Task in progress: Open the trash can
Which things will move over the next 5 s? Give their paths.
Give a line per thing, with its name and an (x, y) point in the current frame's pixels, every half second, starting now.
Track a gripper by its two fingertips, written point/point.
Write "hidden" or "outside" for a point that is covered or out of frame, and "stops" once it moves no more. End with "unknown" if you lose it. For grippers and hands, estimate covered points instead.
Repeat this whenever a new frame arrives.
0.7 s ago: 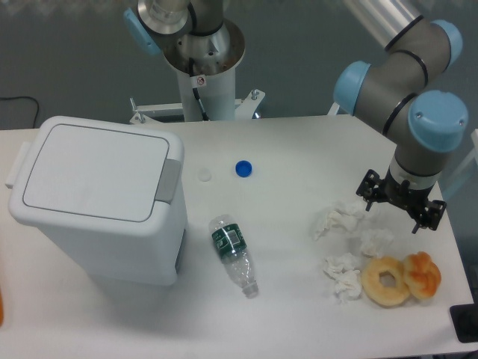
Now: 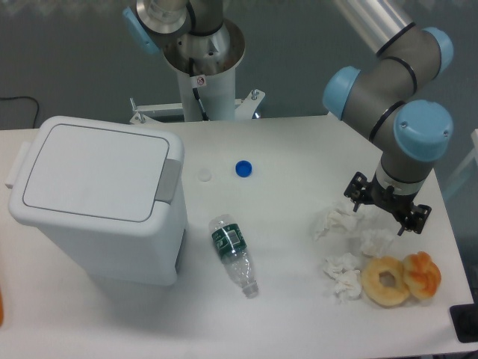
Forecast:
white trash can lid: (96, 172) (96, 172) (96, 172) (96, 172) (96, 172) (96, 172) (96, 172) (96, 172) (80, 163) (34, 136) (30, 133)
gripper: (400, 230)/(359, 209) (390, 220)/(344, 206) (352, 215)/(314, 212) (272, 198)/(271, 198) (205, 193)/(203, 192) (185, 174)/(182, 173) (184, 181)/(179, 180) (181, 180)/(177, 179) (176, 184)/(172, 183) (177, 183)/(172, 182) (224, 183)/(167, 172)

